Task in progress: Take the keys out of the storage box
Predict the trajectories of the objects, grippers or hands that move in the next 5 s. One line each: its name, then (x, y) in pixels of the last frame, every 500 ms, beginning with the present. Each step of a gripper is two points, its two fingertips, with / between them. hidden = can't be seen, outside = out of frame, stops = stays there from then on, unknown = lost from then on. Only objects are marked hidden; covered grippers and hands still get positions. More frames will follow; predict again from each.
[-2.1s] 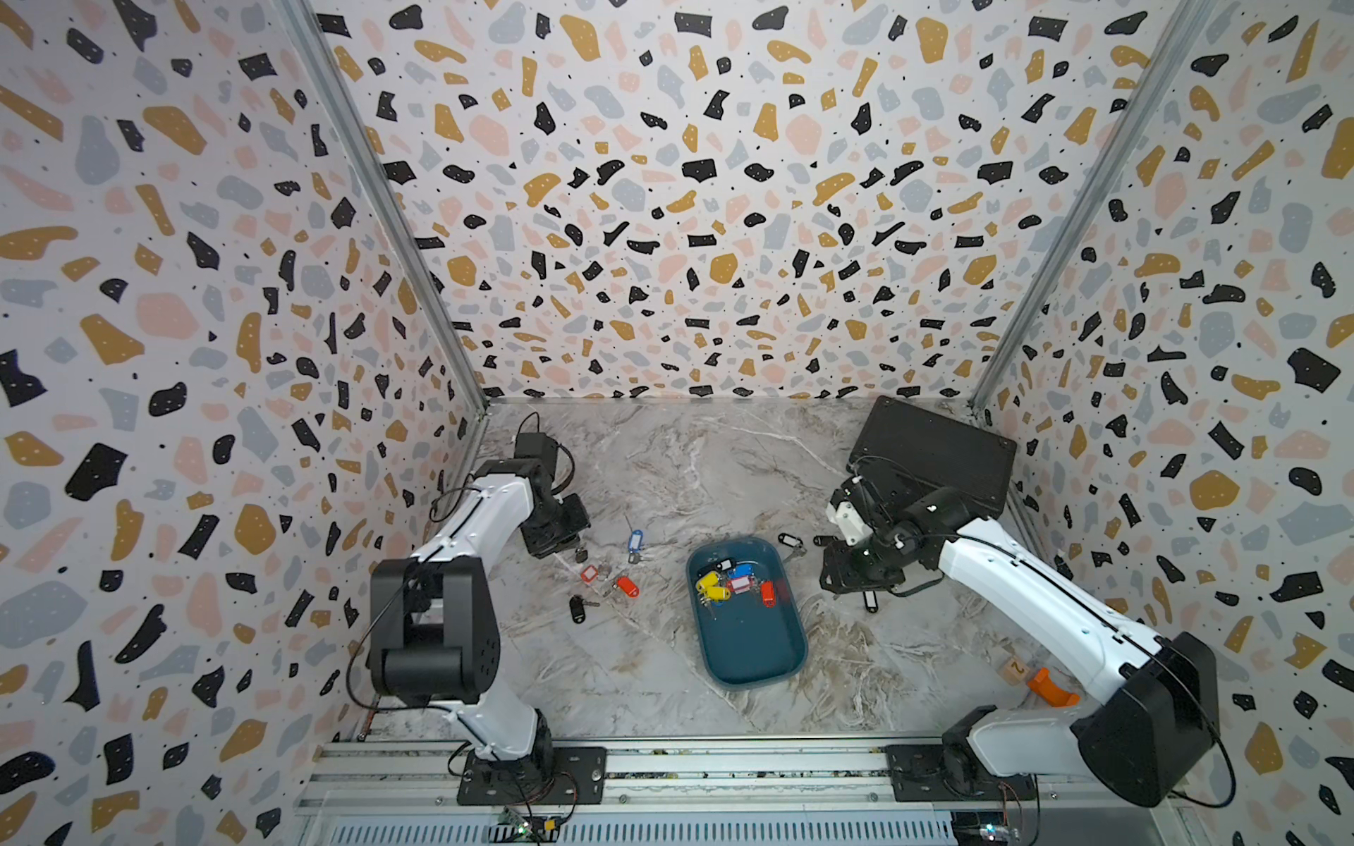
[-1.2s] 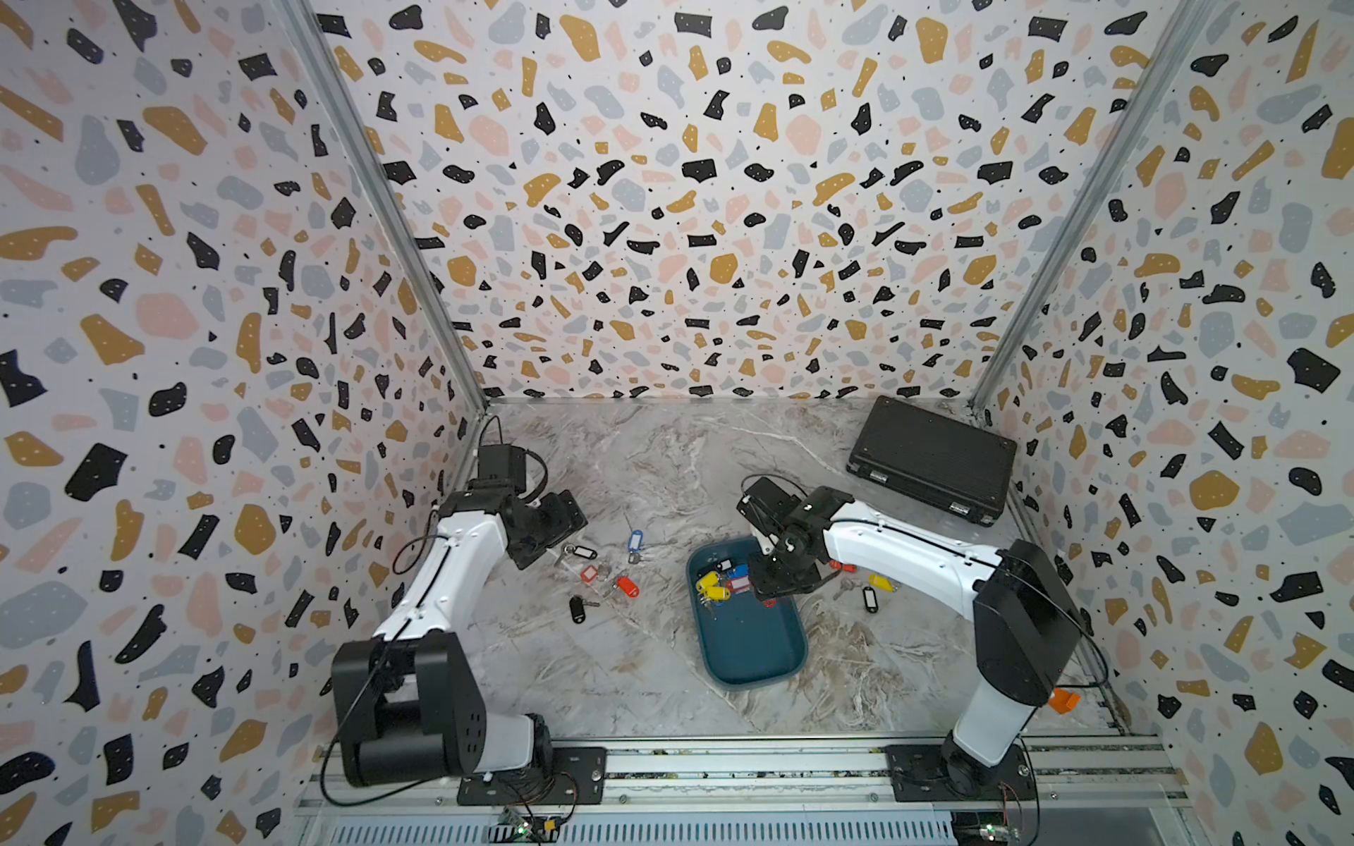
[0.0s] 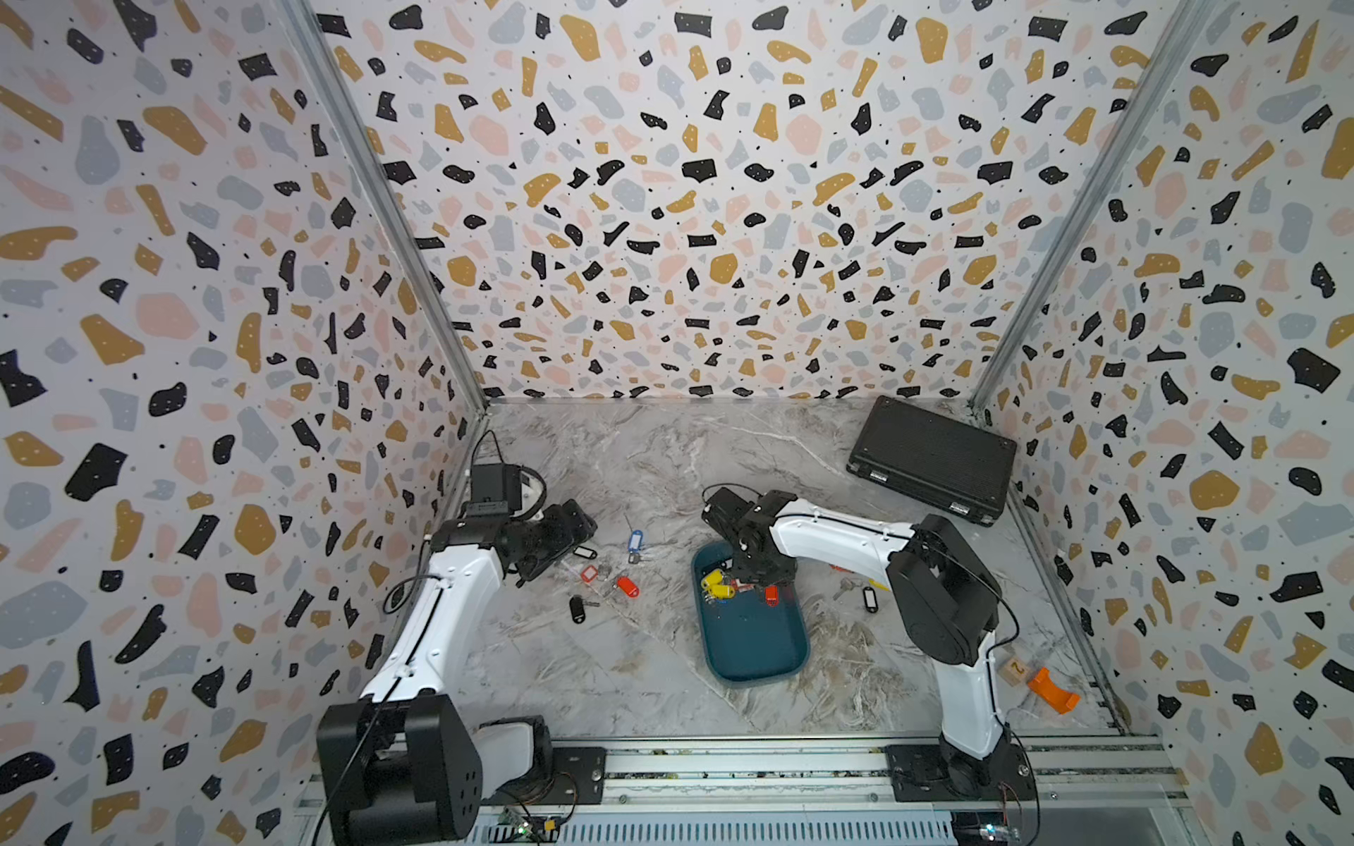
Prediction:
key with red tag: (772, 592) (772, 592) (774, 591) (779, 565) hidden (840, 518) stops
left gripper: (584, 541)/(597, 527) (584, 541)/(597, 527) (584, 541)/(597, 527) (584, 541)/(597, 527) (586, 540)/(598, 525) (608, 544)/(621, 528) (674, 569)/(680, 544) (739, 593)/(756, 577) (757, 601)/(775, 589) (759, 599)/(775, 591) (751, 591)/(765, 585)
right gripper: (753, 584)/(770, 586) (757, 584)/(770, 586) (763, 584)/(770, 586) (774, 558)/(780, 560) (824, 513)/(830, 515) (839, 510)/(849, 514) (870, 532)/(883, 541) (887, 555)/(900, 566) (888, 564)/(901, 575) stops

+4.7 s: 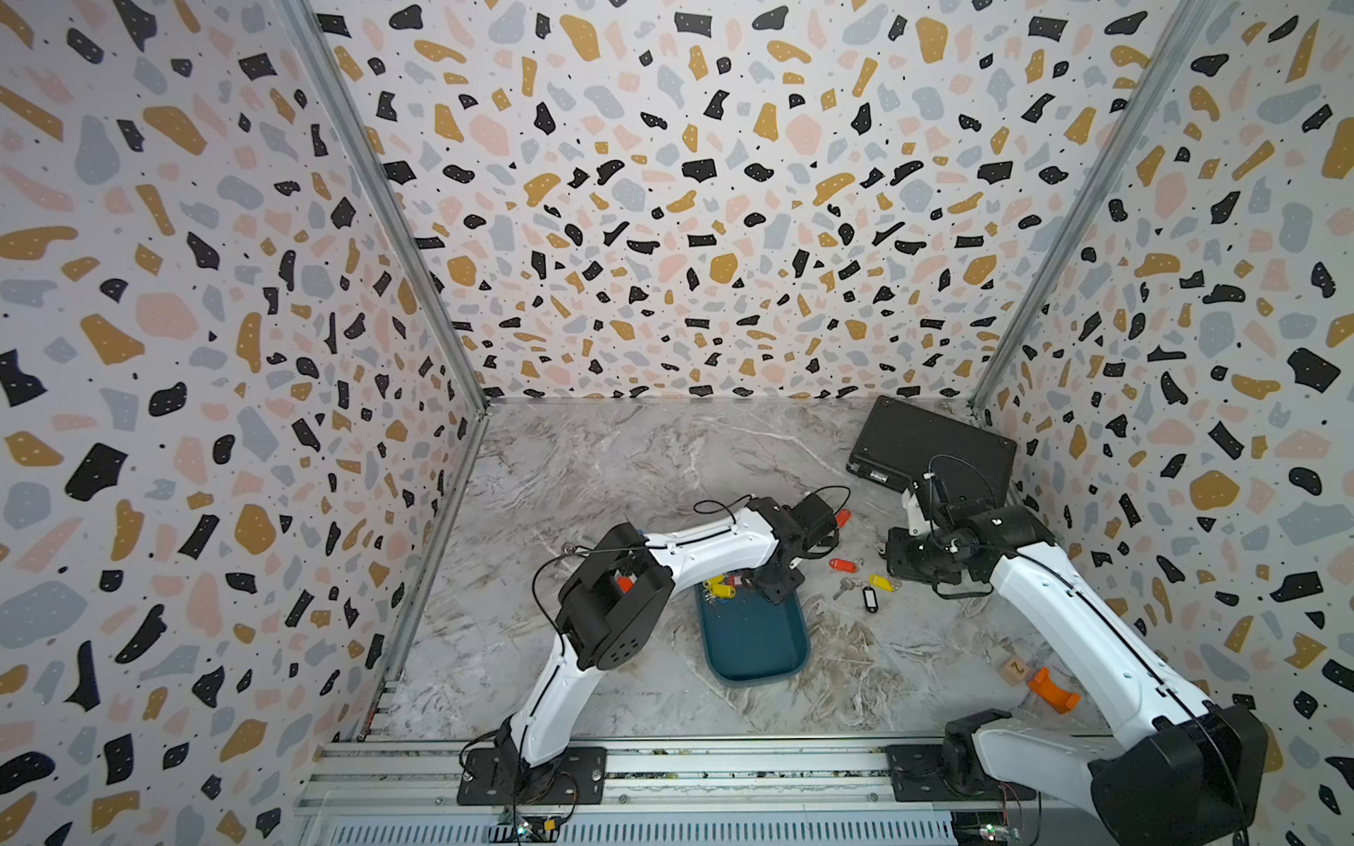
key with pink tag: (743, 580) (743, 580) (743, 580) (743, 580) (743, 580) hidden hidden (622, 520) hidden hidden hidden
left gripper: (757, 596)/(772, 590) (747, 588)/(759, 582) (747, 588)/(759, 582) (747, 586)/(756, 582) (747, 586)/(753, 582) (744, 566)/(750, 561) (671, 518)/(678, 514) (621, 518)/(628, 514) (622, 520)/(635, 506) (620, 540)/(627, 520) (622, 550)/(628, 529)
right gripper: (888, 569)/(901, 580) (888, 569)/(901, 580) (888, 569)/(901, 580) (888, 571)/(901, 581) (888, 571)/(901, 582) (888, 573)/(901, 584) (884, 575)/(897, 586) (861, 586)/(876, 598) (817, 591)/(832, 602) (767, 588)/(782, 596) (727, 586)/(743, 592)

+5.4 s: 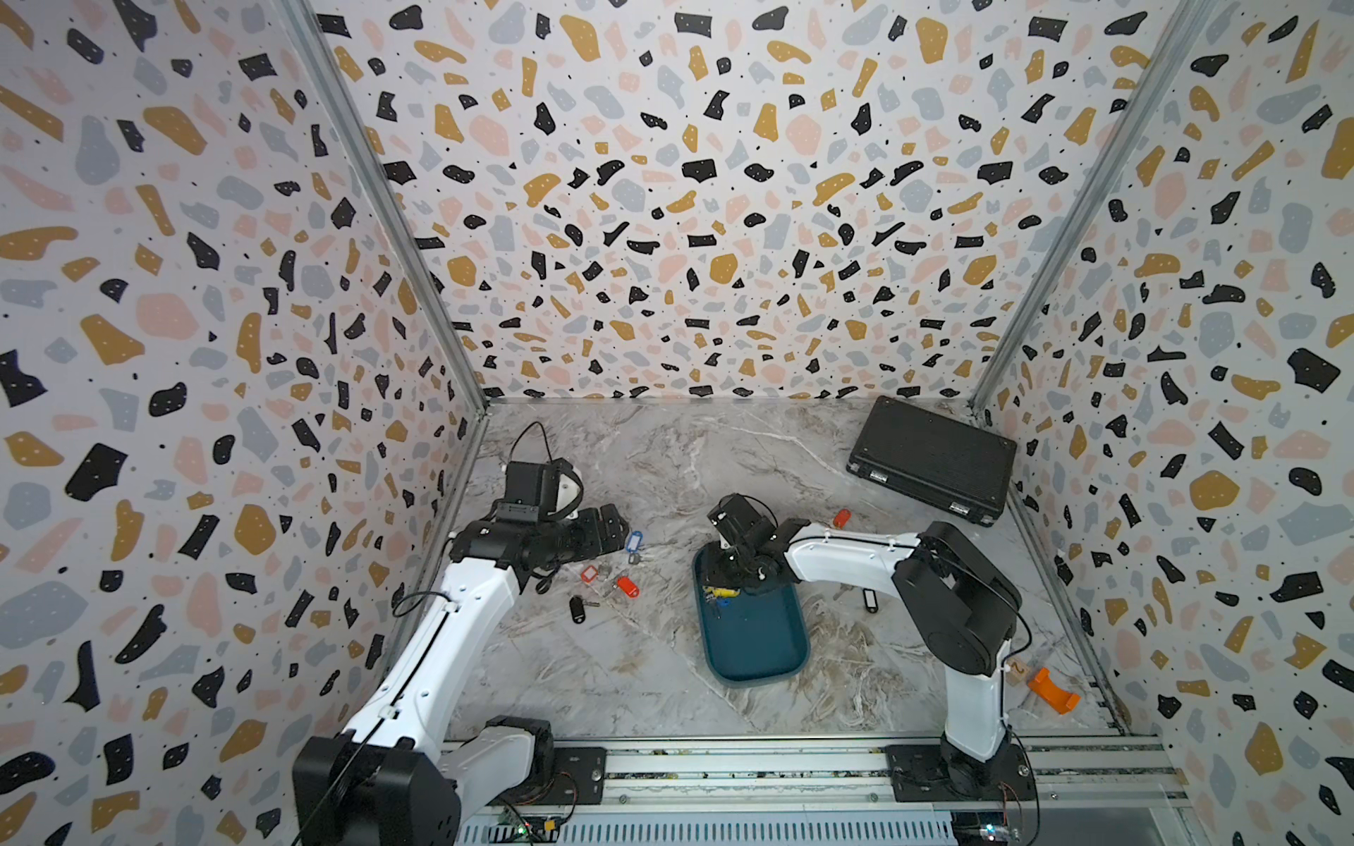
key with yellow tag: (721, 592) (737, 613) (741, 618) (741, 618) (743, 619) (750, 620) hidden hidden hidden (820, 587) (823, 588)
left gripper: (622, 550)/(628, 529) (624, 550)/(630, 529) (624, 550)/(630, 529) (625, 550)/(632, 529) (626, 550)/(633, 529) (626, 550)/(633, 529) (628, 550)/(634, 529) (633, 553)/(640, 532) (646, 560)/(654, 539) (680, 580)/(693, 556) (728, 608)/(748, 589)
right gripper: (713, 586)/(728, 590) (741, 598)/(756, 604) (752, 606)/(767, 612) (742, 613)/(760, 617) (733, 619)/(751, 620) (738, 620)/(750, 618) (751, 589)/(759, 588) (798, 554)/(805, 556) (812, 574)/(820, 577) (836, 582)/(846, 588) (861, 581)/(874, 591)

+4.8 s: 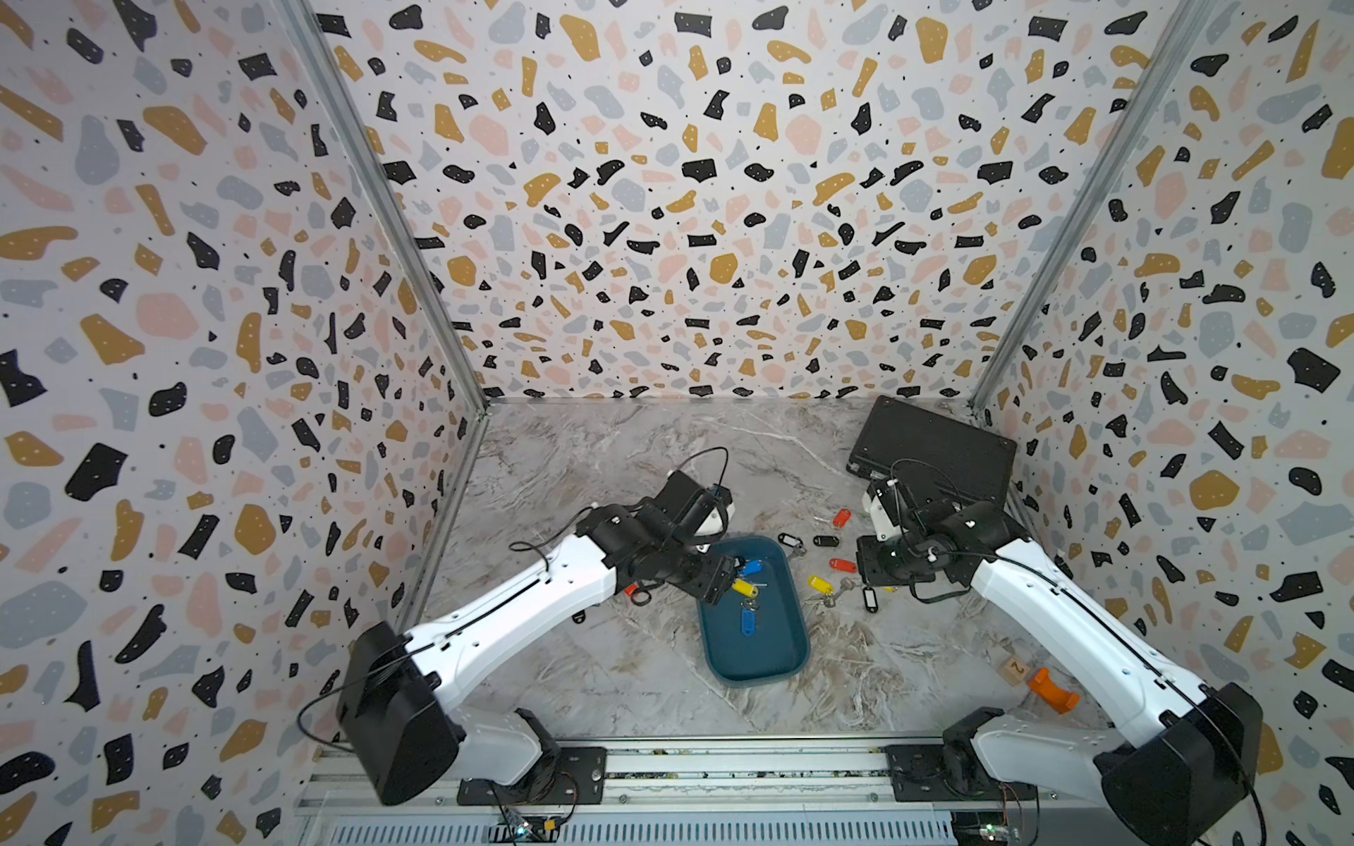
key with blue tag: (747, 618) (747, 618) (747, 618) (747, 618) (747, 616) (747, 609) hidden hidden (600, 636) stops
left gripper: (719, 603)/(738, 575) (736, 613)/(758, 604) (734, 612)/(759, 609) (736, 613)/(759, 611) (739, 611)/(756, 611) (745, 609)/(751, 609) (712, 588)/(718, 588) (603, 584)/(610, 581) (594, 631)/(605, 625) (603, 612)/(613, 600) (610, 596)/(620, 580)
right gripper: (859, 575)/(872, 586) (863, 589)/(876, 599) (863, 601)/(876, 611) (863, 601)/(876, 611) (863, 601)/(876, 612) (863, 603)/(876, 613) (862, 602)/(875, 613) (854, 598)/(867, 608) (827, 594)/(840, 604) (782, 592)/(798, 601) (744, 588)/(761, 596)

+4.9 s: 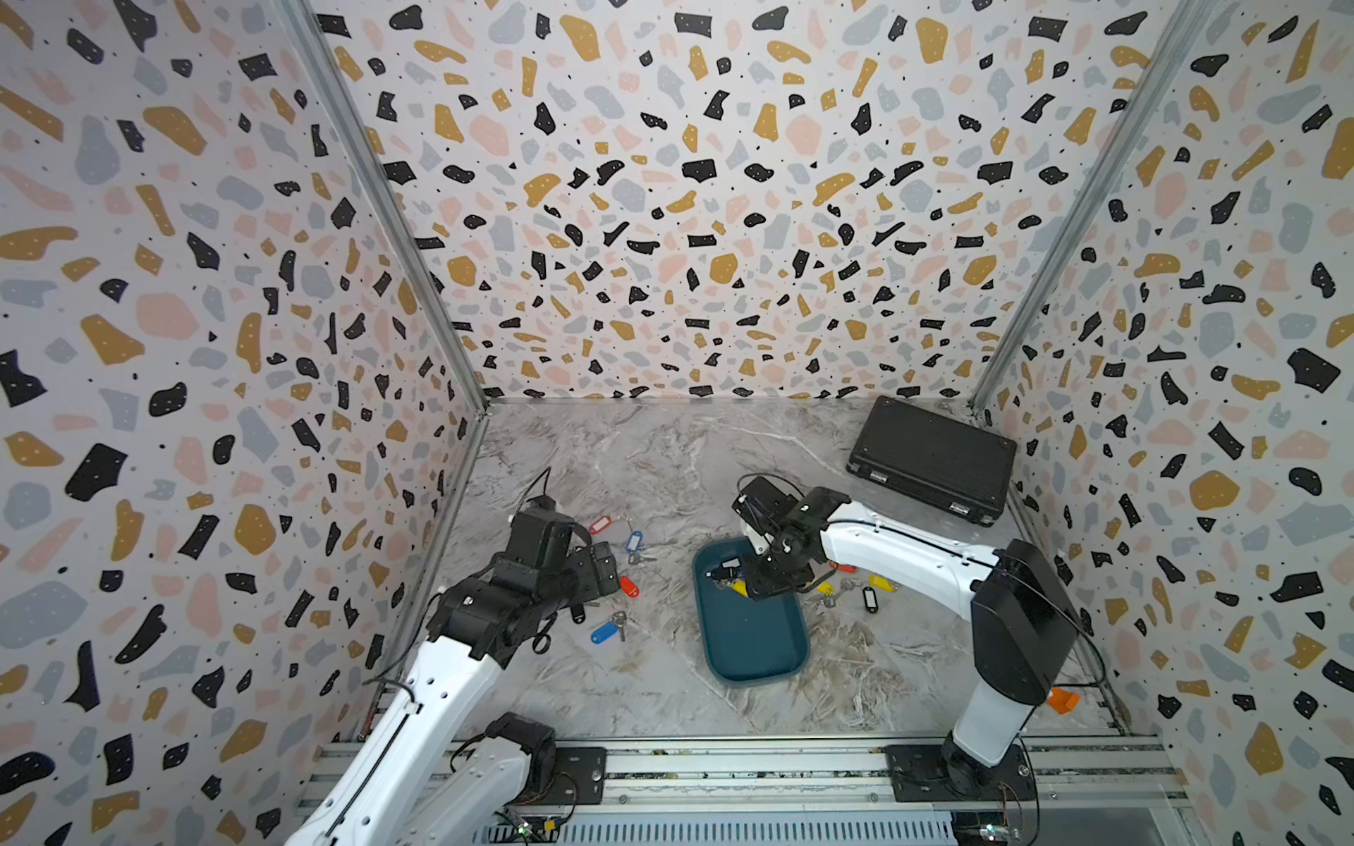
right gripper: (747, 590)/(764, 599) (731, 581)/(750, 586) (730, 578)/(748, 582) (732, 577)/(749, 582) (732, 577)/(749, 582) (732, 578)/(749, 582) (733, 580)/(749, 582) (737, 580)/(751, 582) (737, 582)/(750, 585) (732, 582)/(746, 586) (721, 582)/(738, 586)

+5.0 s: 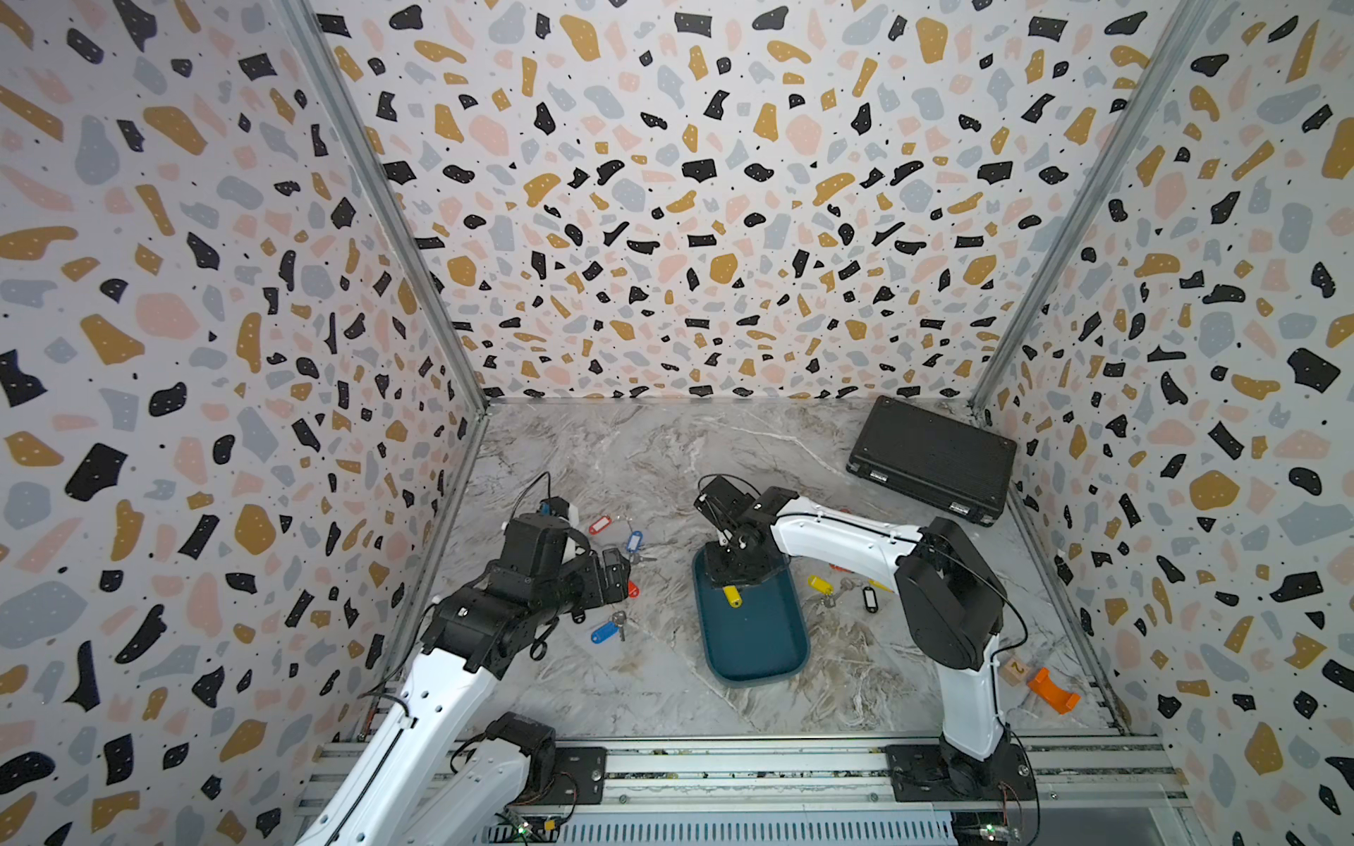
right gripper: (721, 582)/(738, 586) (722, 588)/(739, 592) (727, 577)/(744, 581) (722, 589)/(739, 594) (726, 589)/(741, 593) (732, 584)/(746, 588) (738, 568)/(753, 574) (736, 575)/(751, 581) (730, 585)/(745, 590) (738, 584)/(747, 586) (783, 566)/(789, 568)

